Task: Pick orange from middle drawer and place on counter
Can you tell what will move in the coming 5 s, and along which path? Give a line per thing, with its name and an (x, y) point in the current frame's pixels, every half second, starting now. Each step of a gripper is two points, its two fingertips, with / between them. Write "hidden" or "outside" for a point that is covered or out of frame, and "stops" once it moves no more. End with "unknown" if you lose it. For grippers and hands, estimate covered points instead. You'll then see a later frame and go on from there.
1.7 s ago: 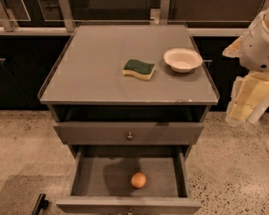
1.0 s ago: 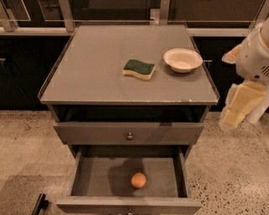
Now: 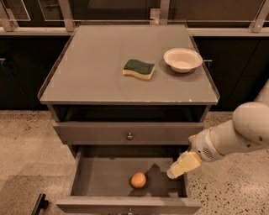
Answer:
robot gripper: (169, 176)/(189, 138) (167, 177)/(188, 140) (163, 192)/(185, 156) (156, 201)/(179, 168) (148, 201)/(171, 169) (138, 197)/(162, 165) (135, 197)/(160, 164) (136, 196)/(161, 164) (135, 191)/(159, 160) (131, 187)/(155, 158) (124, 188)/(150, 161)

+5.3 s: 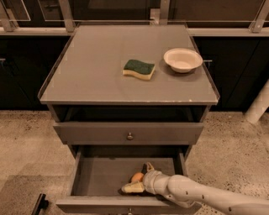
orange: (139, 180) (139, 180) (139, 179) (139, 179) (145, 175) (155, 168) (174, 163) (180, 163) (182, 163) (186, 156) (190, 143)
robot gripper: (122, 190)/(148, 163) (122, 190)/(144, 165) (124, 184)/(139, 168) (126, 181)/(138, 168) (133, 176)/(143, 165) (143, 170)/(152, 159) (161, 164)/(169, 153) (167, 165)/(175, 153) (169, 165)/(177, 154) (172, 158)/(180, 144) (174, 147)/(183, 129)

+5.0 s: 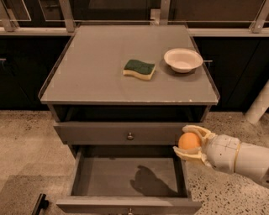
orange: (190, 143) (190, 139) (191, 116) (187, 87) (176, 62) (167, 49) (164, 47) (165, 56) (165, 66) (165, 73) (164, 74)
robot gripper: (174, 147)/(183, 129) (174, 144)/(183, 125) (173, 122)/(183, 100) (168, 95)/(179, 69) (157, 71)/(167, 45) (149, 57)/(158, 33) (148, 55)/(157, 33) (150, 62)/(159, 43) (151, 71)/(160, 53) (151, 78)/(160, 61) (149, 82)/(159, 61)

